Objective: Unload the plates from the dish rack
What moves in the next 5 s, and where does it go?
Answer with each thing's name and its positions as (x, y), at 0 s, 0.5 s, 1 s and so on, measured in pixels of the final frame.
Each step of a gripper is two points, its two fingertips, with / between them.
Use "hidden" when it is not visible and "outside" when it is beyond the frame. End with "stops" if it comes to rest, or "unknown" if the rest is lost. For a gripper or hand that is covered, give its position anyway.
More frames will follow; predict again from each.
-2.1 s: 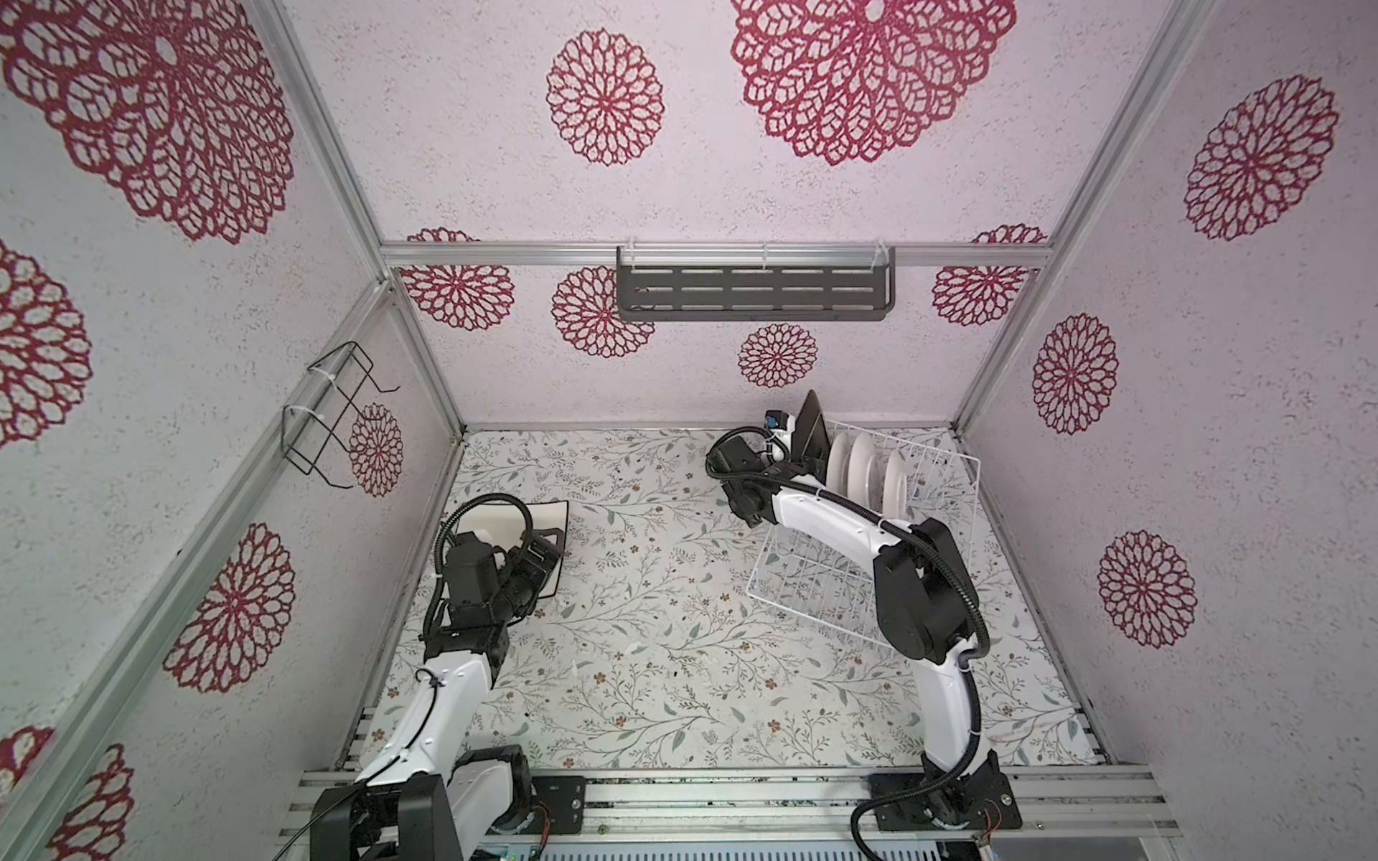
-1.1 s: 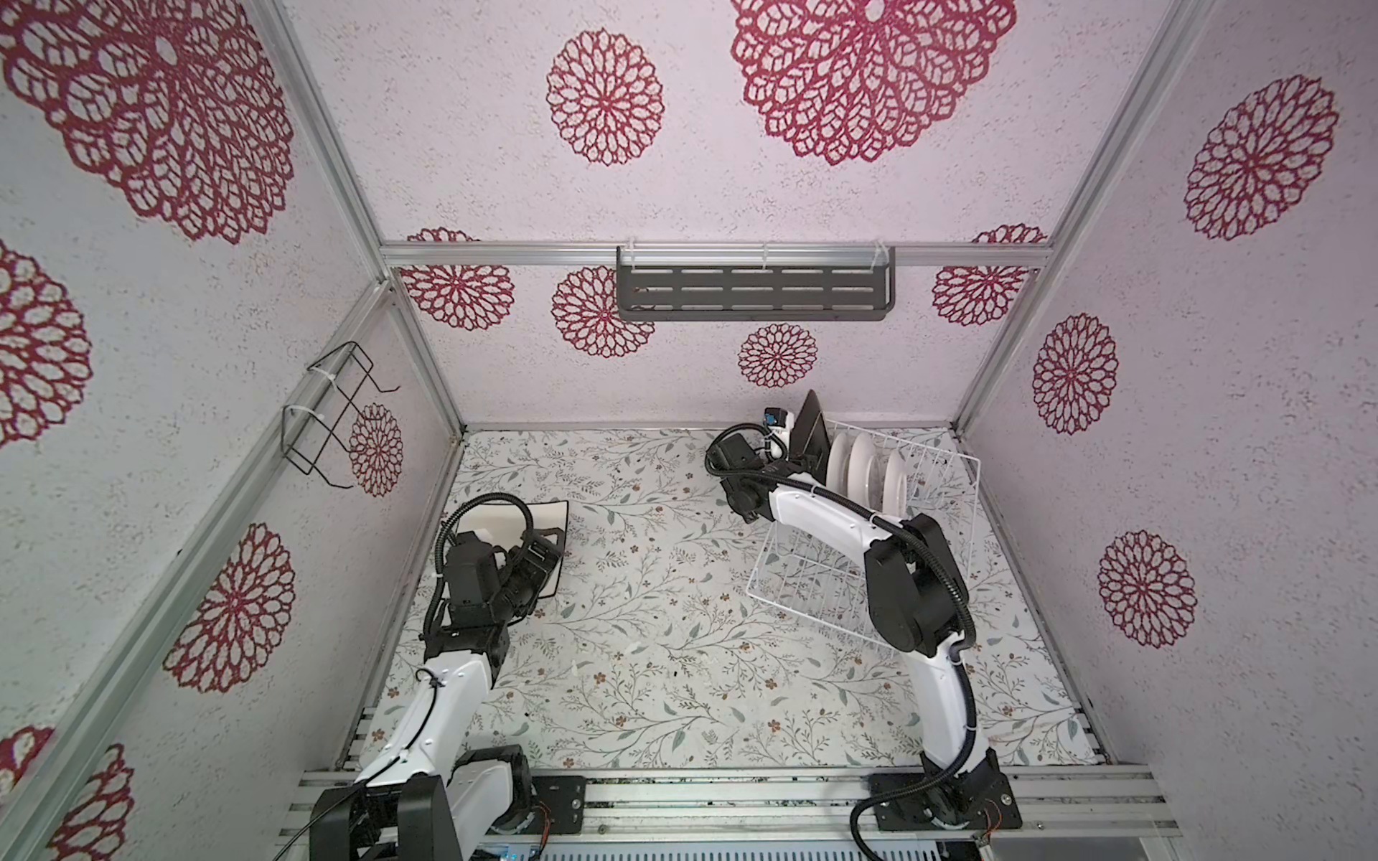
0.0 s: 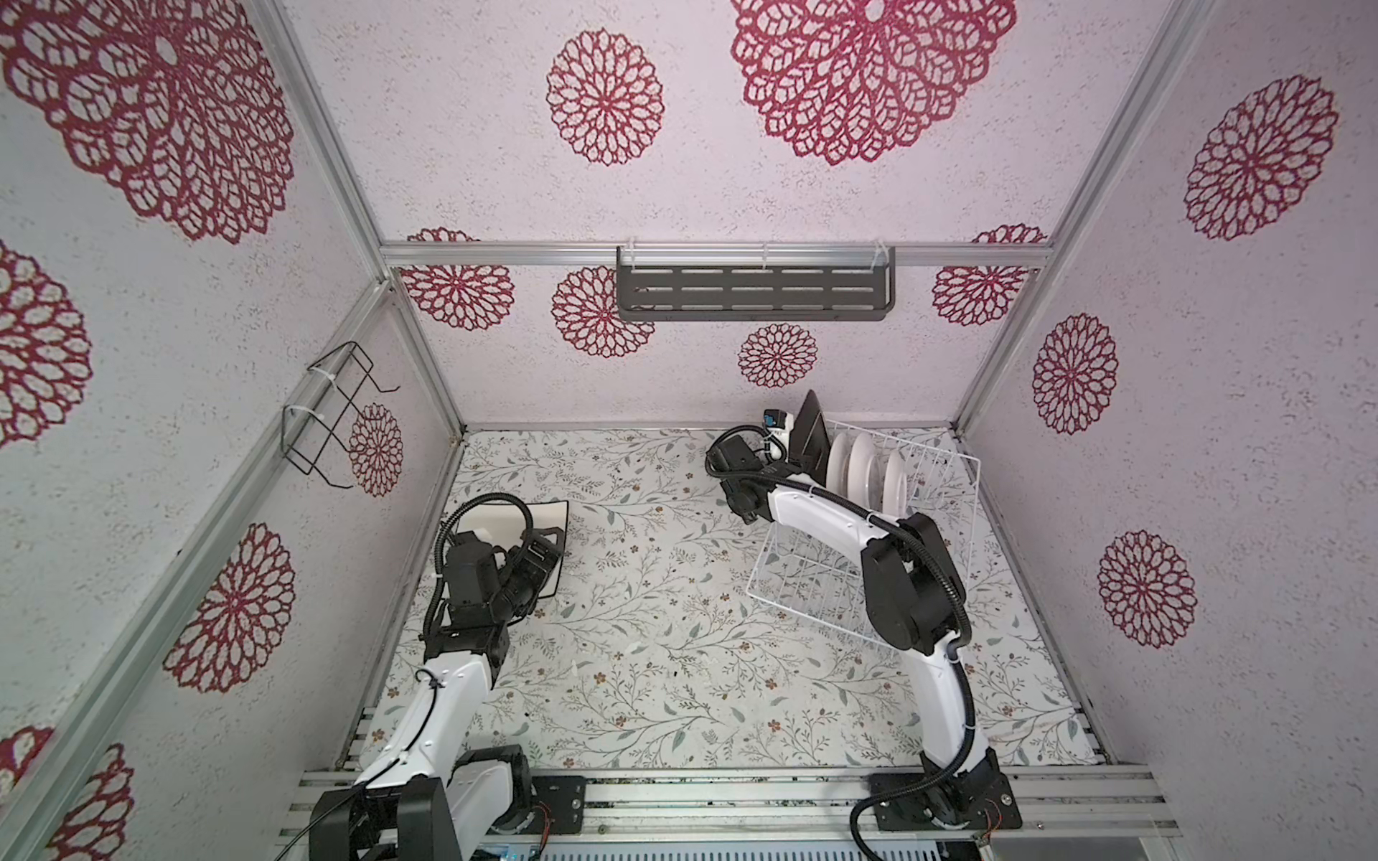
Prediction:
black square plate: (810, 452) (810, 452) (810, 452) (810, 452) (810, 452) (809, 449) (807, 444) (806, 437) (805, 428) (797, 420) (774, 419)
robot's right gripper: (801, 458)/(812, 459) (805, 458)/(813, 459) (806, 459)/(814, 460) (806, 458)/(814, 459) (805, 458)/(813, 458) (805, 455)/(813, 456) (803, 450)/(810, 450) (802, 441)/(810, 441) (797, 434)/(805, 433) (790, 422)/(798, 421) (766, 424)/(774, 423)

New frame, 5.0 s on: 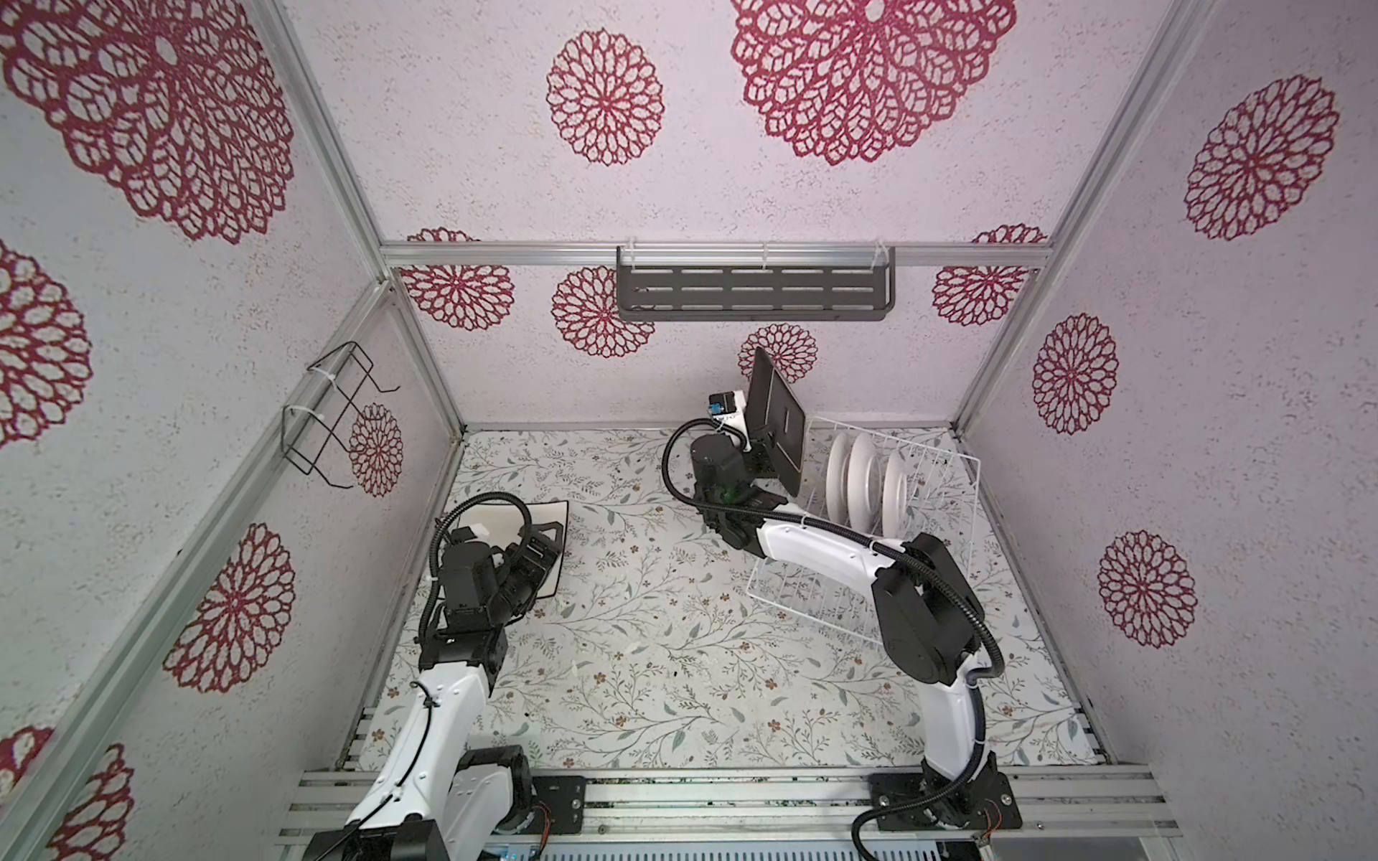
black square plate: (775, 420) (753, 412) (737, 425) (726, 455) (714, 480) (700, 491) (688, 492) (679, 493) (672, 496) (668, 490) (651, 486)
robot's left gripper: (542, 565)/(562, 526) (542, 564)/(562, 524) (552, 550)/(573, 511) (570, 544)/(589, 507) (586, 537)/(603, 502) (602, 531)/(618, 500) (619, 526)/(635, 498) (630, 522)/(642, 498) (637, 513)/(642, 500) (638, 498)/(639, 494) (637, 501)/(638, 497)
robot's right gripper: (768, 423)/(776, 423) (749, 423)/(758, 422) (740, 438)/(750, 438) (739, 464)/(748, 465) (740, 483)/(747, 485) (732, 495)/(738, 499) (723, 498)/(727, 502) (715, 497)/(718, 501) (712, 493)/(714, 497) (708, 492)/(710, 497) (711, 475)/(718, 498)

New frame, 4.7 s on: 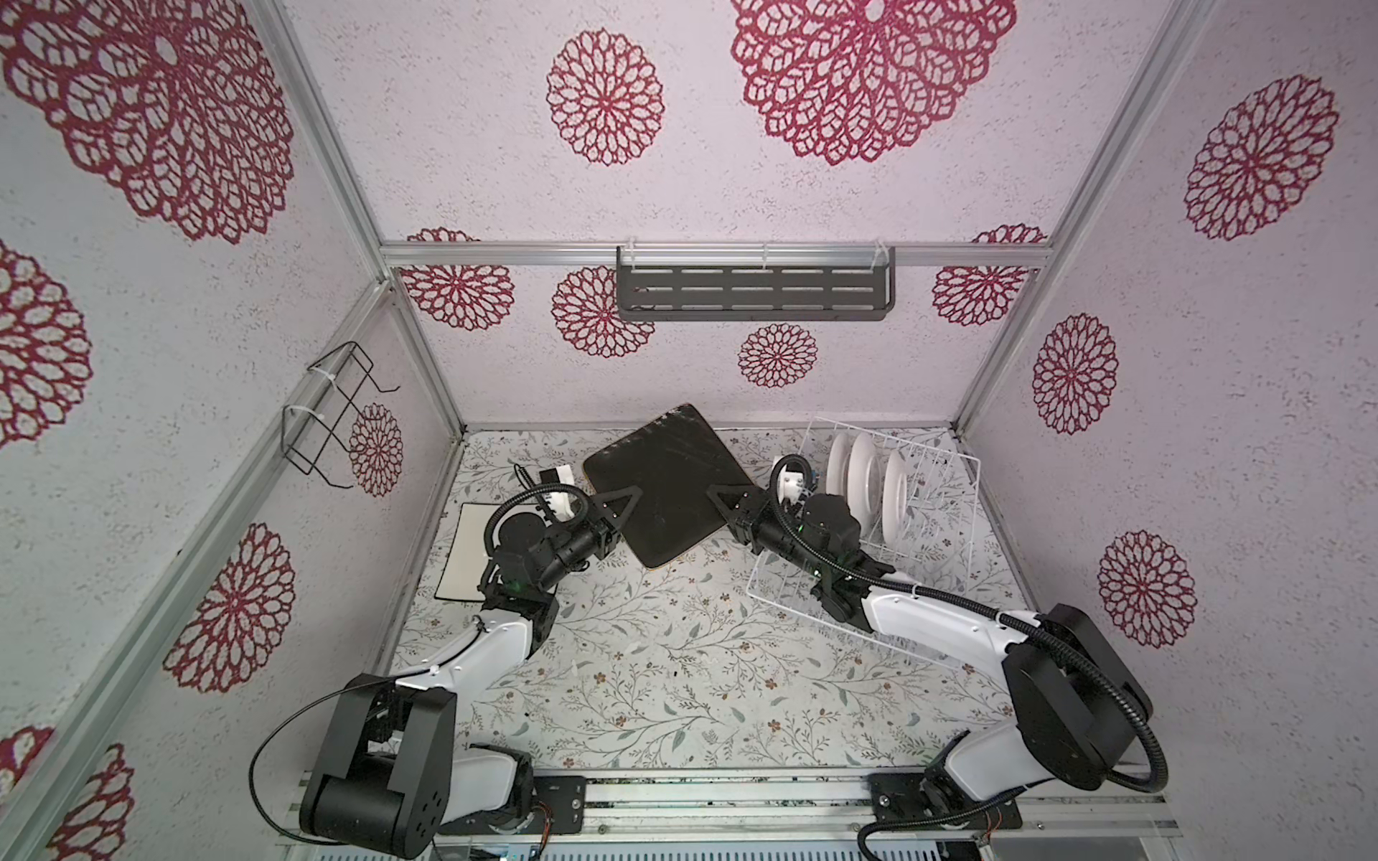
black square plate: (668, 484) (636, 488) (605, 491) (566, 511) (527, 532) (506, 545) (495, 551) stops
robot's left gripper: (638, 496)/(639, 491) (632, 501)/(633, 496) (578, 503)/(580, 498) (541, 530)/(542, 524) (507, 552)/(507, 545) (488, 567)/(488, 560) (479, 572)/(478, 565) (482, 579)/(481, 572) (481, 576)/(480, 569) (483, 573)/(482, 567) (482, 572)/(479, 555)
robot's right gripper: (709, 487)/(712, 496) (722, 466)/(729, 493) (747, 449)/(754, 477) (746, 460)/(761, 488) (745, 461)/(760, 489) (742, 464)/(757, 492) stops

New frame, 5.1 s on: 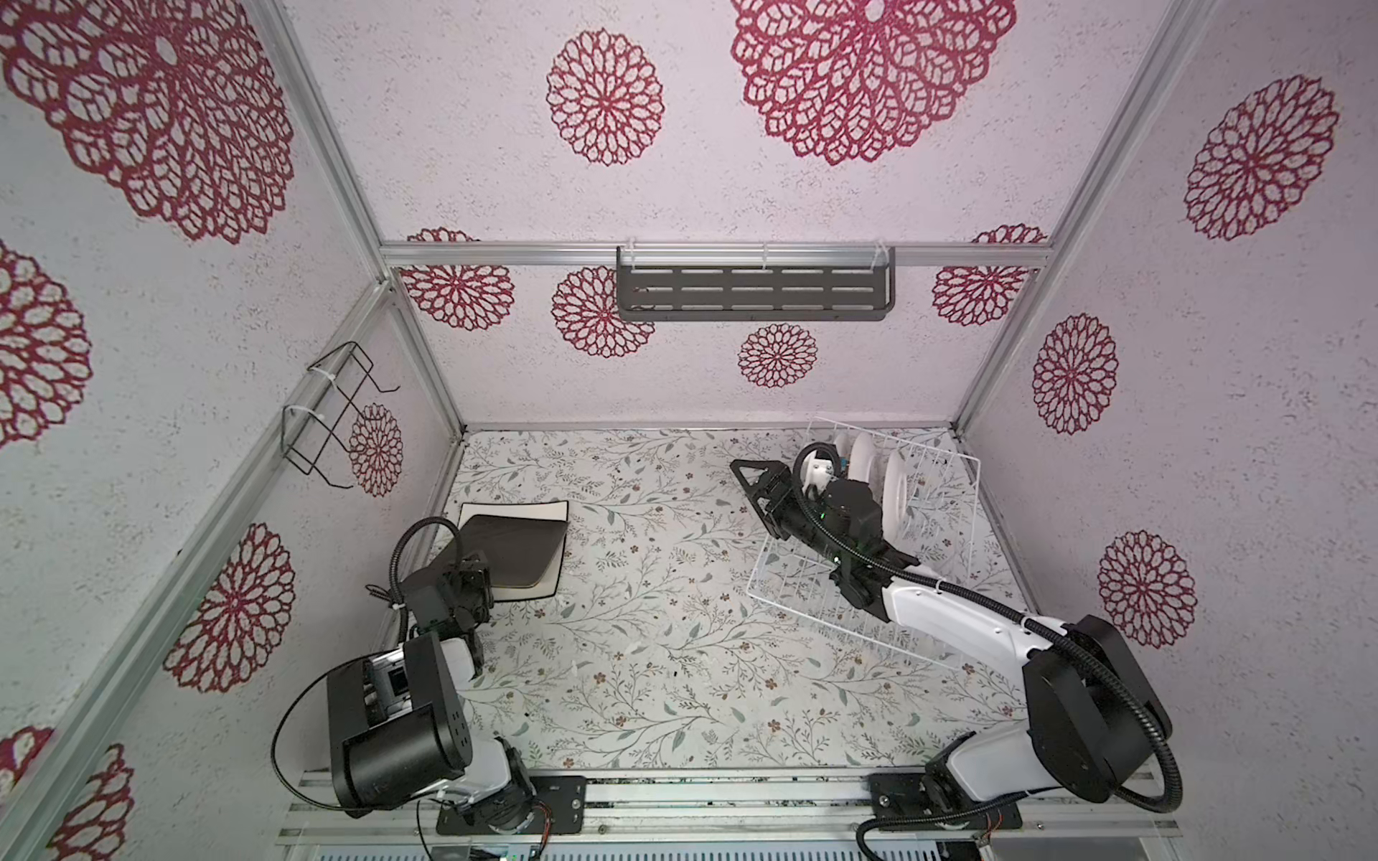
robot's left gripper: (482, 574)/(479, 552) (483, 586)/(480, 543) (489, 600)/(491, 551) (497, 594)/(500, 545) (495, 597)/(501, 547) (495, 598)/(502, 548) (498, 595)/(505, 546) (498, 595)/(506, 546) (494, 588)/(504, 540) (532, 568)/(551, 526) (576, 561)/(600, 522)
robot's right gripper: (733, 464)/(748, 491) (736, 466)/(750, 494) (735, 464)/(748, 492) (735, 464)/(748, 492) (736, 471)/(750, 500) (737, 469)/(751, 498) (738, 471)/(752, 500) (740, 472)/(753, 501) (750, 475)/(770, 501) (780, 466)/(827, 486) (811, 479)/(868, 493)

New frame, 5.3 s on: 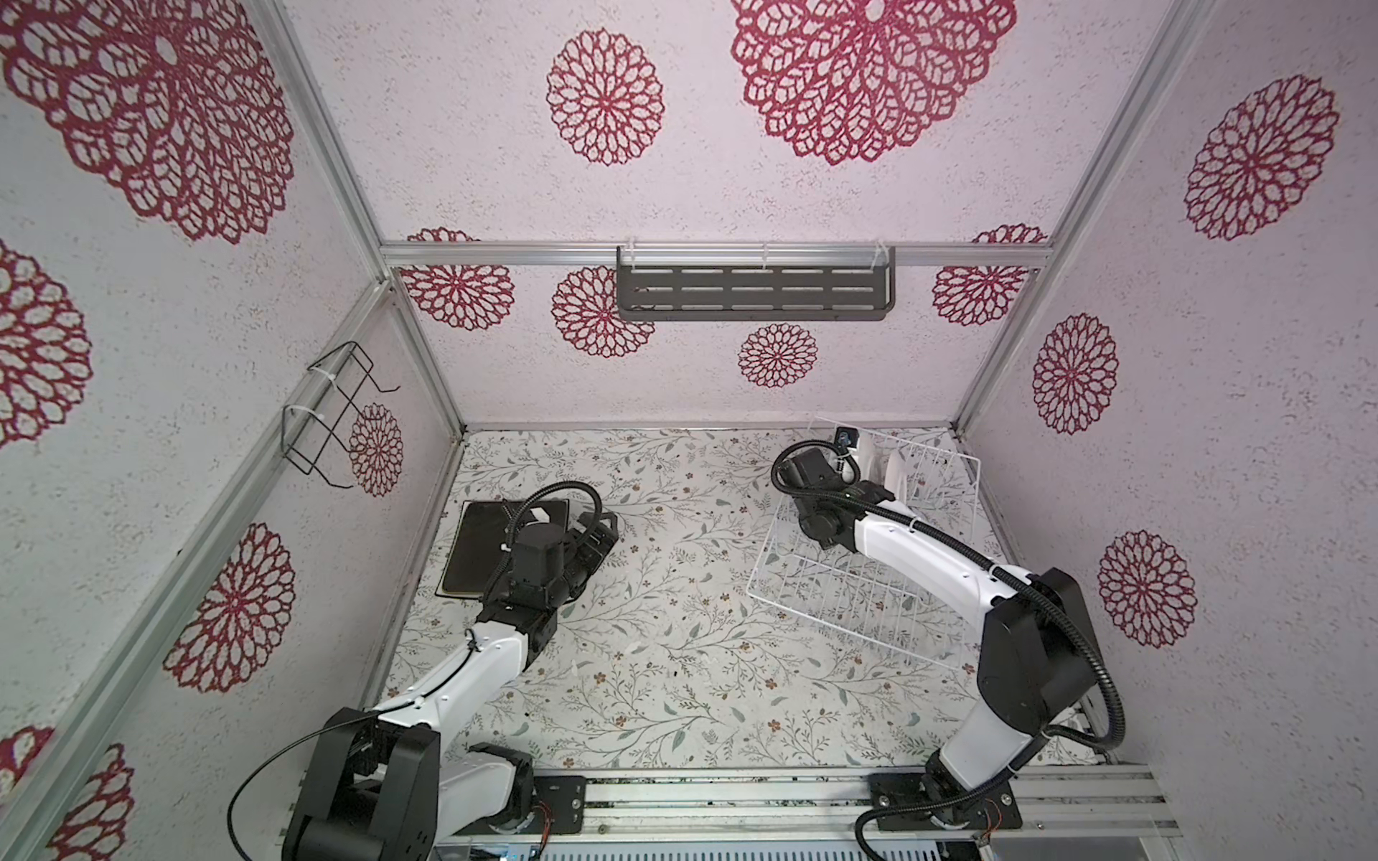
robot's left gripper: (590, 554)/(614, 516) (611, 549)/(635, 513) (617, 546)/(641, 510) (622, 545)/(646, 509) stops
robot's right gripper: (827, 487)/(874, 495) (828, 487)/(870, 490) (840, 488)/(876, 491) (848, 488)/(876, 491) (853, 490)/(872, 491) (857, 490)/(872, 491) (865, 494)/(874, 494) (871, 493)/(876, 494) (871, 493)/(876, 494) (872, 488)/(877, 488) (874, 478)/(879, 479)

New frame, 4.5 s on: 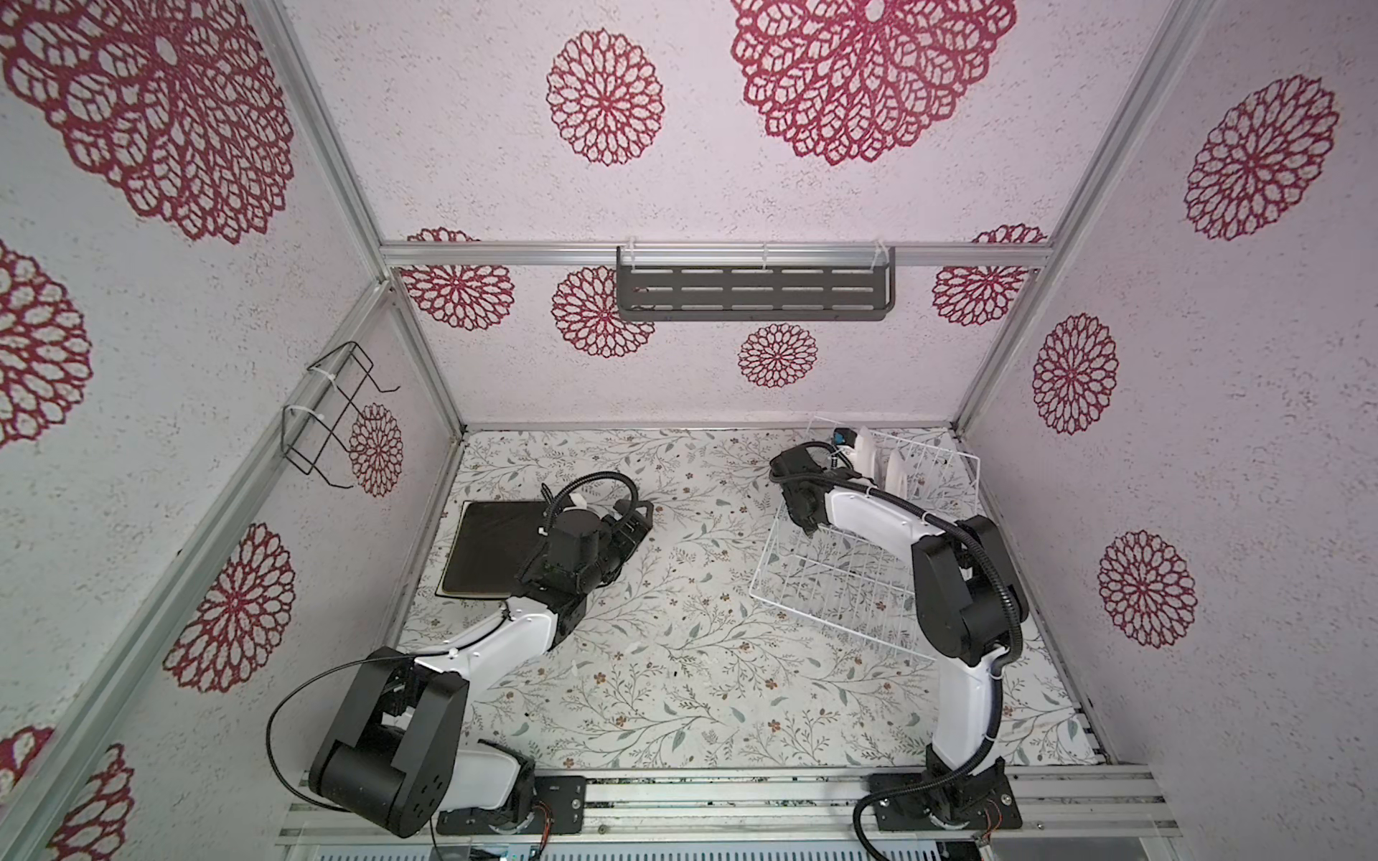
round white plate with red characters: (866, 478) (867, 467) (866, 456) (859, 441) (859, 420) (834, 426) (792, 451) (754, 476) (728, 486) (708, 489) (707, 490)
robot's left gripper: (627, 540)/(651, 505) (628, 540)/(651, 505) (630, 541)/(654, 506) (630, 541)/(654, 506) (633, 538)/(656, 503) (638, 532)/(660, 497) (641, 529)/(661, 495) (643, 526)/(663, 492) (653, 521)/(667, 493) (660, 517)/(669, 500) (665, 509)/(666, 506)
robot's right gripper: (872, 488)/(877, 488) (874, 478)/(879, 479) (872, 467)/(878, 468) (864, 457)/(870, 458) (867, 446)/(874, 447) (856, 454)/(863, 456) (812, 482)/(818, 484) (774, 498)/(778, 500) (748, 505)/(750, 508) (732, 508)/(734, 511) (729, 510)/(731, 513)

